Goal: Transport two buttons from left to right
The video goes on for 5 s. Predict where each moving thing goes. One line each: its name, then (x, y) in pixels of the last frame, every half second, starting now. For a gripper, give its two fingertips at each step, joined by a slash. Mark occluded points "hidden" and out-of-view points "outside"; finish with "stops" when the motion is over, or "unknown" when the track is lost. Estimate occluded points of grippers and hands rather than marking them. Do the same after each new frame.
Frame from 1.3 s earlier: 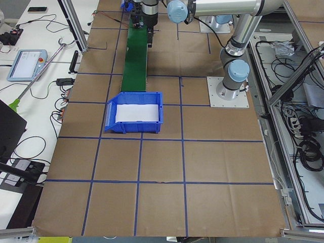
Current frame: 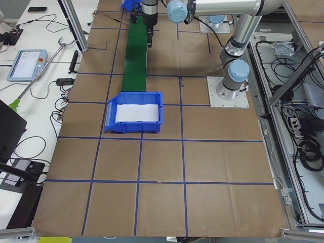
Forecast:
robot's right gripper: outside outside outside outside (137, 0)/outside outside outside outside outside outside outside

